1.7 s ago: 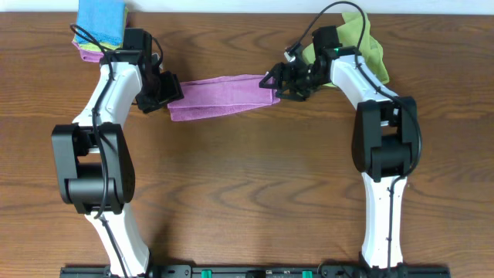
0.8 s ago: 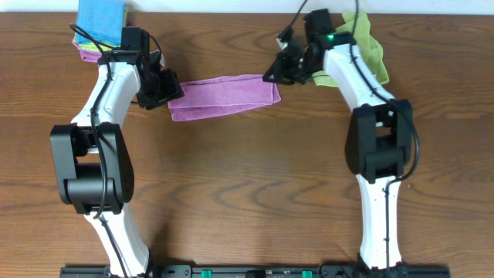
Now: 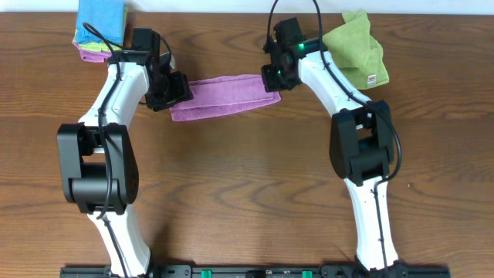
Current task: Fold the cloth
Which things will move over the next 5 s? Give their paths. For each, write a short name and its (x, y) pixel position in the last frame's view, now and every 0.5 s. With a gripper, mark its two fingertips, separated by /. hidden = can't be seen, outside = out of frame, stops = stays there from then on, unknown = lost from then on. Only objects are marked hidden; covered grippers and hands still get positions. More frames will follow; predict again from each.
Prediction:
purple cloth: (223, 97) (224, 100) (225, 103) (226, 106) (226, 106) (226, 106) (226, 106) (226, 106) (226, 106) (238, 103) (258, 99)
robot's left gripper: (174, 103)/(192, 97) (173, 103)/(192, 97) (169, 102)/(185, 97) (181, 97)/(182, 97) (177, 97)/(178, 97) (180, 106)/(181, 106) (180, 106)/(181, 106) (181, 106)/(181, 106) (181, 106)/(182, 106) (184, 107)/(184, 106) (189, 105)/(189, 105)
robot's right gripper: (269, 85)/(269, 85) (270, 102)/(270, 102) (270, 117)/(270, 117) (270, 117)/(270, 117) (270, 117)/(270, 117) (266, 115)/(272, 114) (305, 69)/(322, 76) (275, 97)/(286, 103) (274, 98)/(286, 107) (260, 99)/(269, 109) (273, 105)/(273, 105)

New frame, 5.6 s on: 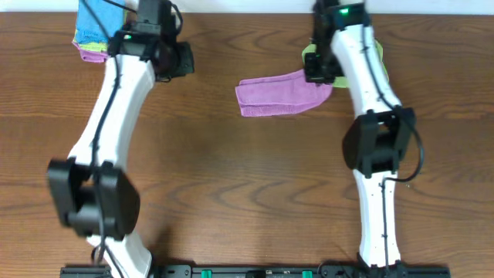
purple cloth: (283, 94) (259, 95) stops
robot's left gripper: (181, 64)/(182, 64) (166, 59)/(167, 58) (162, 58)/(164, 58) (161, 58)/(164, 58) (157, 45)/(161, 44) (139, 37)/(144, 36) (170, 75)/(198, 64) (207, 102)/(229, 86) (227, 108)/(250, 96) (224, 112)/(244, 99) (233, 111)/(251, 98)
robot's right gripper: (316, 83)/(316, 83) (269, 90)/(269, 90) (260, 96)/(260, 96) (238, 109)/(260, 94) (222, 119)/(243, 105) (217, 117)/(235, 103) (283, 55)/(283, 55) (275, 65)/(275, 65) (275, 74)/(275, 74) (283, 76)/(283, 76) (281, 77)/(281, 77)

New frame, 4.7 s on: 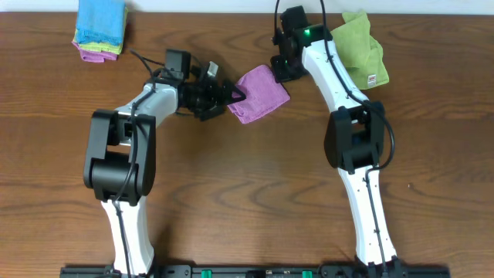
purple cloth: (258, 93) (259, 94) (257, 97) (248, 101) (228, 77) (171, 7) (102, 2) (97, 0) (99, 2) (101, 5) (102, 8)
robot's left gripper: (226, 110)/(246, 97) (233, 113)/(251, 99) (232, 119)/(250, 103) (233, 119)/(249, 106) (231, 107)/(232, 106) outside outside outside outside outside (108, 5)/(109, 4)
robot's right gripper: (283, 77)/(283, 77) (280, 77)/(280, 77) (275, 80)/(275, 80) (253, 89)/(253, 89) (272, 84)/(272, 84) (289, 54)/(289, 54) (289, 51)/(289, 51) (288, 48)/(288, 48) stops

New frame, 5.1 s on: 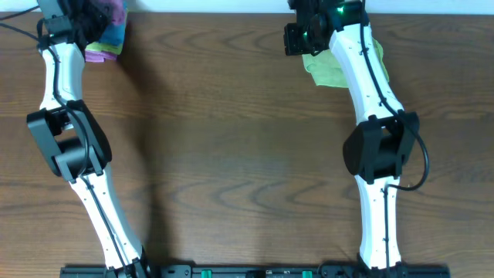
purple cloth: (103, 9) (97, 13) (90, 17) stops
robot's left gripper: (107, 9)/(108, 8) (100, 17)/(100, 16) (83, 33)/(97, 6) (82, 35)/(93, 8) (74, 37)/(86, 7) (64, 66)/(83, 35) (69, 60)/(109, 40) (68, 93)/(122, 82) (92, 130)/(141, 123) (92, 137)/(142, 130) (69, 146)/(123, 138)
robot's right gripper: (288, 46)/(288, 46) (288, 47)/(288, 47) (288, 47)/(288, 47) (288, 47)/(288, 47) (288, 47)/(288, 47) (283, 52)/(297, 51) (312, 41)/(350, 34) (358, 75)/(407, 60) (345, 124)/(393, 109) stops

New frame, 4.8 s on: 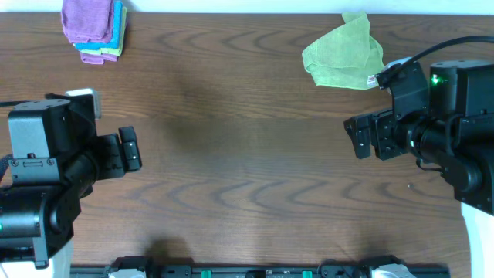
robot's left gripper: (79, 145)/(131, 137) (70, 126)/(121, 117) (97, 161)/(139, 151) (106, 174)/(144, 163) stops
robot's right gripper: (346, 124)/(394, 109) (346, 124)/(394, 109) (346, 124)/(394, 110) (346, 124)/(394, 110) (346, 124)/(394, 110) (346, 124)/(394, 110) (353, 124)/(403, 102) (343, 180)/(387, 162) (327, 198)/(364, 181) (331, 194)/(369, 185) (332, 194)/(370, 186)

